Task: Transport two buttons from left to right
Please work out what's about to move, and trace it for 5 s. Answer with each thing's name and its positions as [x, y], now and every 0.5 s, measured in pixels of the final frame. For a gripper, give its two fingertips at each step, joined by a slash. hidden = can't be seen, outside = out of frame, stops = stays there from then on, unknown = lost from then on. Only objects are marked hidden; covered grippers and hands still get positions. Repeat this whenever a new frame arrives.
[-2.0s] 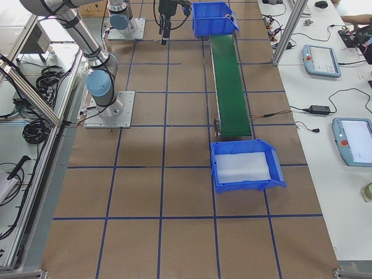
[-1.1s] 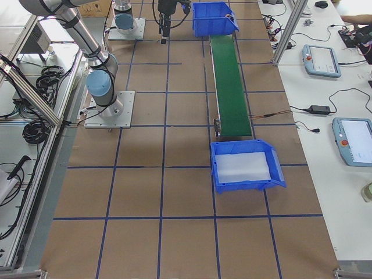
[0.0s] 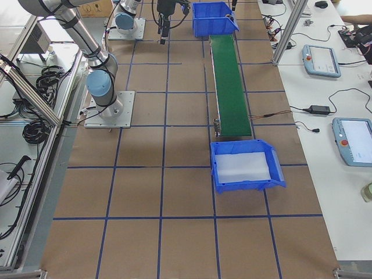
robot's left gripper: [234, 6]/[233, 11] [236, 9]/[232, 14] [235, 16]/[228, 21] [235, 14]/[228, 20] [235, 15]/[228, 21] [234, 15]/[228, 21] [234, 16]/[227, 21] [234, 16]/[228, 21] [234, 17]/[229, 21] stops
robot's right gripper: [160, 35]/[162, 44] [158, 34]/[160, 44] [154, 33]/[156, 42] [145, 30]/[147, 39] [143, 30]/[145, 39] [144, 30]/[145, 40] [144, 31]/[145, 40] [152, 28]/[153, 39] [161, 26]/[162, 36] stops

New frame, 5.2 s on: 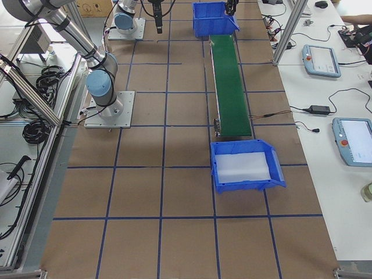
yellow-capped push button: [230, 12] [230, 10] [231, 7] [231, 15] [231, 27] [229, 37] [224, 44] [221, 51] [221, 53] [222, 55] [222, 57]
robot's left gripper: [234, 13]/[230, 16] [233, 3]/[229, 6] [237, 2]/[234, 6] [239, 22]/[236, 26] [238, 29]/[235, 33] [236, 32]/[233, 37] [237, 29]/[233, 35] [239, 11]/[237, 18] [237, 5]/[237, 12] [237, 6]/[234, 13] [235, 8]/[230, 15]
robot's right gripper: [159, 23]/[160, 34] [163, 26]/[164, 37] [172, 32]/[174, 43] [178, 34]/[180, 44] [185, 34]/[186, 45] [188, 38]/[191, 49] [192, 39]/[194, 50] [193, 39]/[195, 51] [198, 42]/[202, 53] [205, 49]/[215, 59] [206, 51]/[220, 57]

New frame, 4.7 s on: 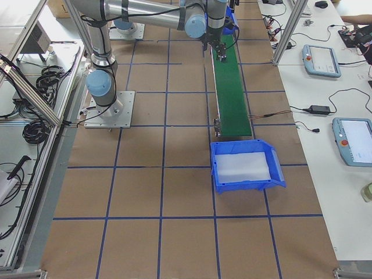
yellow-capped push button: [222, 55] [223, 57] [223, 59] [224, 60] [224, 62] [224, 63] [227, 65] [232, 68] [227, 93] [221, 120] [221, 136]
robot's left gripper: [236, 7]/[232, 14] [235, 8]/[229, 14] [233, 11]/[227, 16] [231, 14]/[225, 19] [230, 16]/[224, 21] [231, 17]/[225, 22] [231, 18]/[225, 23] [231, 19]/[225, 23] [230, 18]/[225, 23] [229, 20]/[224, 24] [228, 21]/[224, 25]
robot's right gripper: [206, 51]/[217, 59] [207, 54]/[221, 58] [210, 61]/[224, 62] [215, 63]/[230, 63] [219, 64]/[233, 64] [218, 64]/[232, 64] [223, 66]/[229, 66] [230, 70]/[235, 70] [230, 85]/[236, 87] [220, 117]/[225, 122] [212, 140]/[216, 145]

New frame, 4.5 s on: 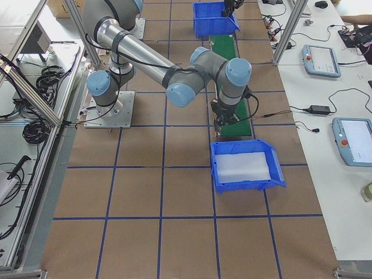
yellow-capped push button: [220, 122] [221, 137] [221, 152] [223, 162] [225, 165] [226, 167] stops
red-capped push button: hidden hidden hidden [228, 6] [226, 5] [226, 11] [229, 20] [229, 28] [229, 35] [228, 40] hidden
robot's left gripper: [229, 20]/[223, 24] [228, 21]/[224, 24] [229, 15]/[226, 17] [226, 0]/[223, 3] [225, 4]/[223, 7] [226, 12]/[224, 16] [228, 21]/[226, 24] [230, 26]/[228, 30] [232, 16]/[228, 25] outside/[223, 1] outside
robot's right gripper: [219, 120]/[224, 124] [212, 141]/[216, 147] [217, 156]/[221, 162] [219, 161]/[223, 167] [223, 164]/[227, 169] [224, 164]/[228, 170] [224, 167]/[228, 173] [223, 166]/[229, 176] [225, 164]/[232, 175] [229, 147]/[240, 162] [225, 104]/[237, 120]

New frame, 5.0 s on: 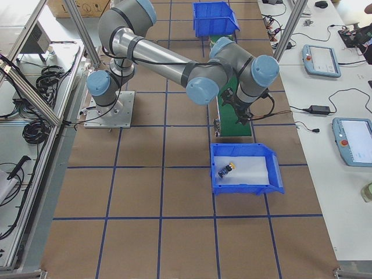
red-capped push button: hidden hidden hidden [229, 47] [230, 48] [230, 50] [231, 51] [231, 53] [231, 55] stops
robot's left gripper: outside outside outside outside outside outside outside/[206, 1] outside/[202, 0] outside stops
robot's right gripper: [225, 105]/[237, 122] [232, 78]/[247, 90] [229, 45]/[243, 57] [217, 25]/[227, 36] [204, 29]/[212, 40] [197, 43]/[202, 54] [203, 48]/[206, 60] [212, 52]/[210, 64] [216, 51]/[211, 62] [219, 54]/[213, 64] [225, 55]/[218, 65]

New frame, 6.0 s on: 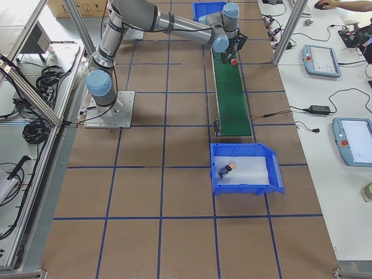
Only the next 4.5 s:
red-capped push button: [233, 60] [233, 61] [233, 63] [234, 64] [234, 72] [233, 84] [232, 97] [230, 122] [233, 141] [238, 151]
robot's right gripper: [230, 54]/[224, 63] [232, 54]/[227, 63] [230, 58]/[227, 65] [230, 60]/[228, 66] [232, 66]/[233, 71] [231, 72]/[235, 78] [225, 92]/[230, 98] [221, 121]/[226, 129] [225, 137]/[230, 145] [233, 151]/[240, 158]

